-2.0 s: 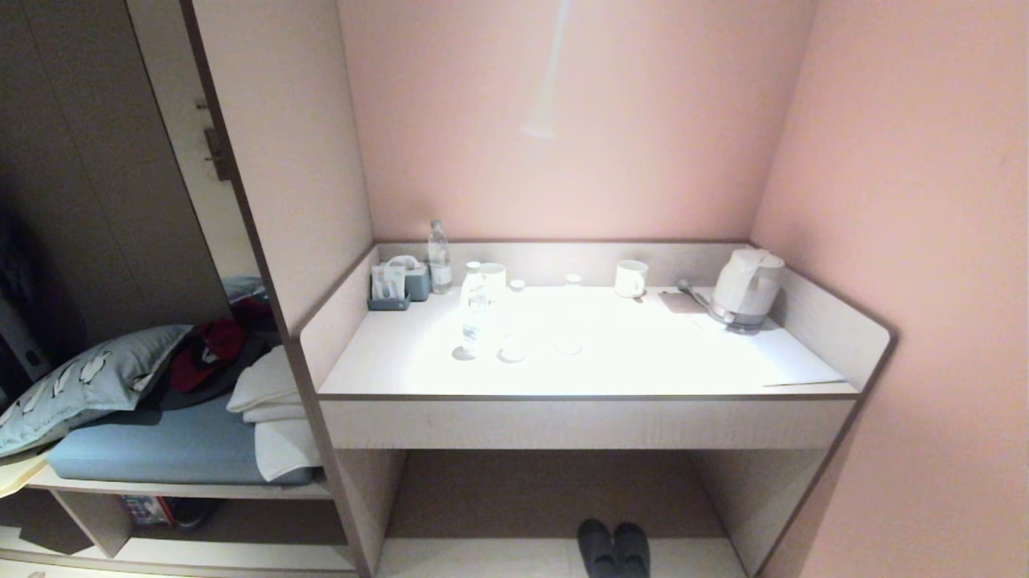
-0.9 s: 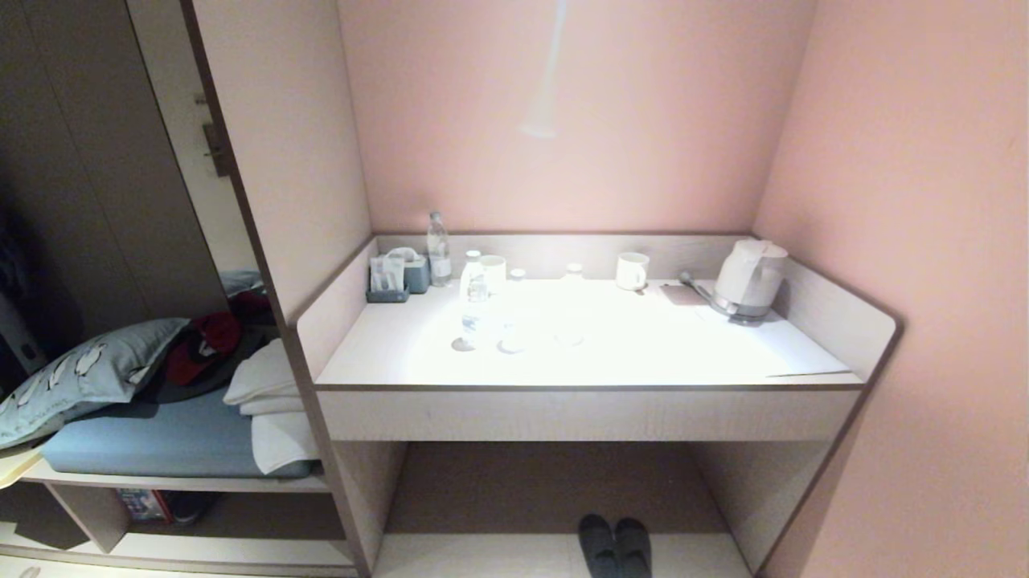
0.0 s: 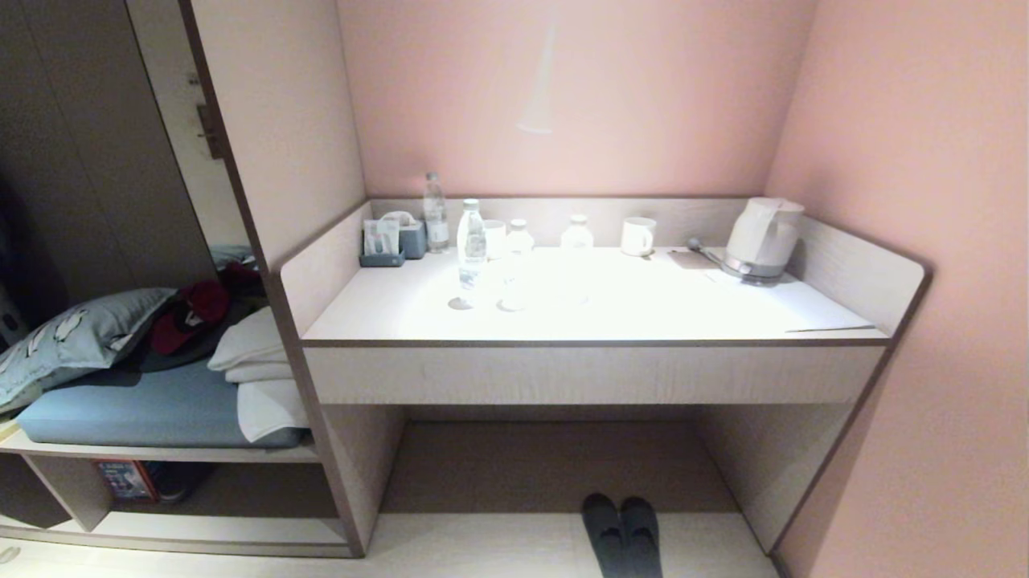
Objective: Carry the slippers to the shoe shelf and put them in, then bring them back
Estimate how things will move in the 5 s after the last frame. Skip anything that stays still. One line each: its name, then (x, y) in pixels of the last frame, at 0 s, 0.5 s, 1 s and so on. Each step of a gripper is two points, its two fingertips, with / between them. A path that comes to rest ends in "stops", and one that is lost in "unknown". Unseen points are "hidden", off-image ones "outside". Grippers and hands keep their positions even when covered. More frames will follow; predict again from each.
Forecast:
dark gray slipper: (605, 538) (610, 526) (613, 511) (615, 500) (617, 493) (617, 493) (617, 488) (618, 467) (620, 441) (624, 416) (628, 391)
dark gray slipper: (641, 539) (647, 527) (651, 512) (654, 503) (656, 496) (656, 496) (656, 491) (657, 470) (659, 444) (664, 419) (670, 394)

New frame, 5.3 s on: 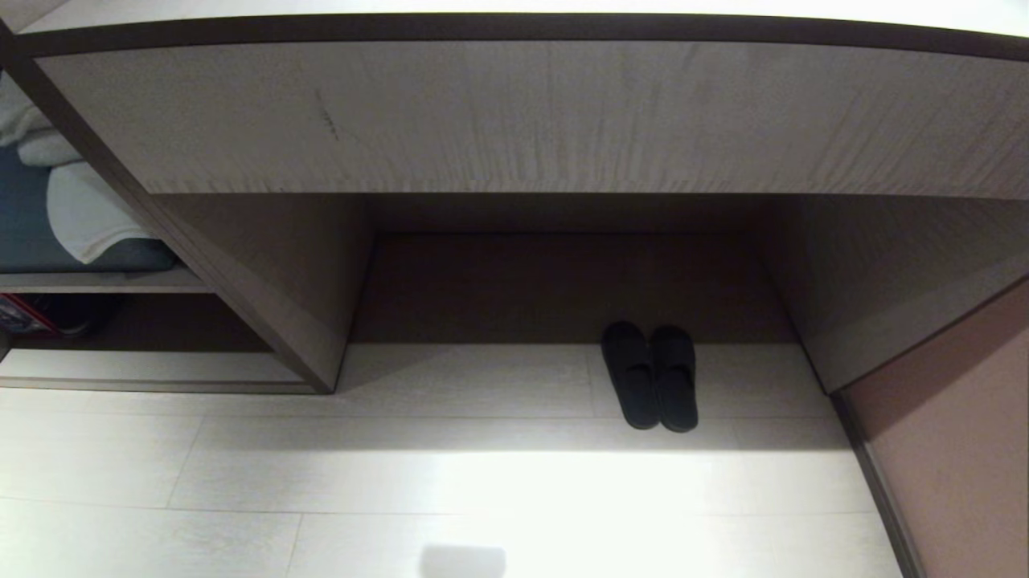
dark gray slipper: (630, 374) (636, 349) (644, 324) (655, 299) (667, 272) (684, 244) (707, 213) (734, 184) (762, 155) (777, 140) (777, 140)
dark gray slipper: (674, 377) (682, 353) (693, 329) (707, 303) (724, 276) (746, 251) (776, 221) (809, 194) (842, 167) (860, 153) (860, 153)

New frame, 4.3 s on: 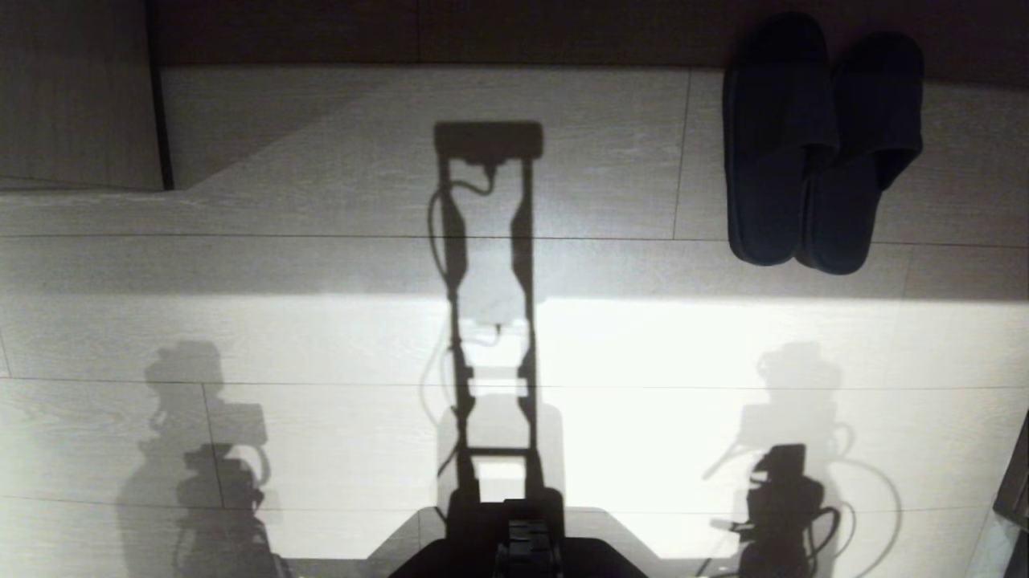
robot's right gripper: outside outside outside outside outside (1024, 397)/(1027, 397) (916, 314)/(919, 314) (883, 285)/(886, 285) (879, 236)/(881, 236) (866, 207)/(868, 207) (853, 176)/(856, 176)

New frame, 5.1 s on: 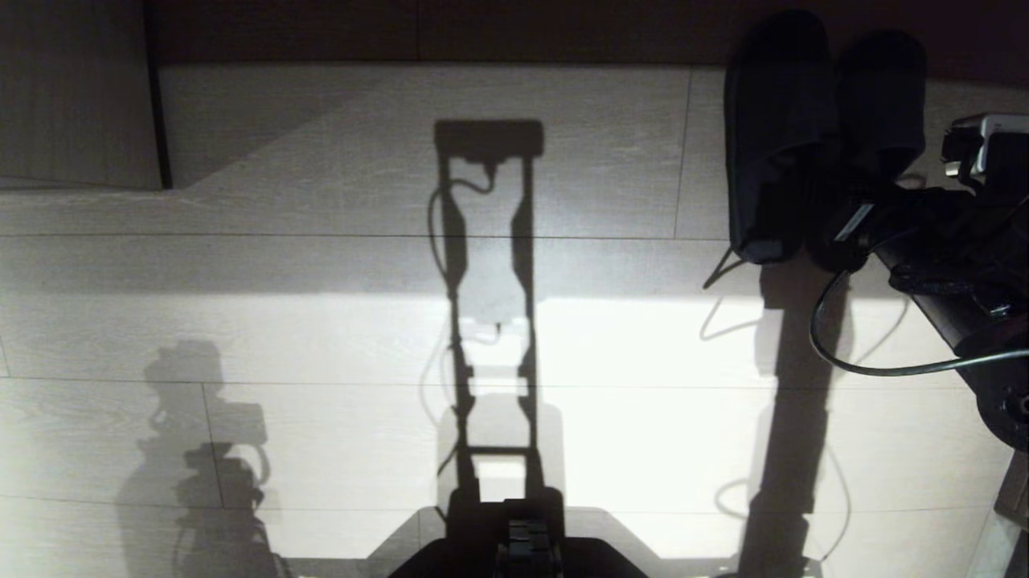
robot's right gripper: (853, 165)/(855, 166) (840, 150)/(860, 150) (818, 144)/(884, 145) (805, 151)/(887, 154) (802, 163)/(890, 166) (798, 161)/(886, 165) (794, 137)/(882, 143) (787, 129)/(873, 134) (779, 114)/(864, 120) (778, 114)/(862, 119) (798, 114)/(845, 117)

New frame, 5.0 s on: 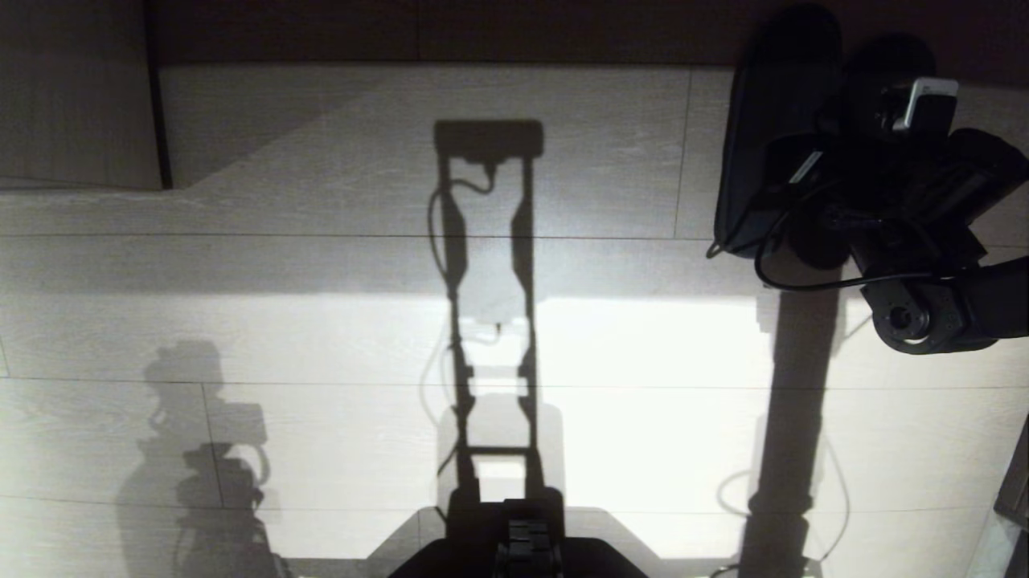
dark gray slipper: (777, 128) (805, 124) (833, 119) (866, 132) (922, 212) (977, 316) (1017, 458) (1027, 542) (1027, 556) (1027, 566) (1026, 568)
dark gray slipper: (860, 151) (889, 142) (919, 133) (951, 142) (998, 224) (1027, 279) hidden hidden hidden hidden hidden
robot's right gripper: (798, 114)/(845, 117) (821, 114)/(824, 115) (834, 112)/(837, 112) (910, 79)/(913, 80) (972, 134)/(976, 134) (1012, 264)/(1017, 264) outside outside outside outside outside

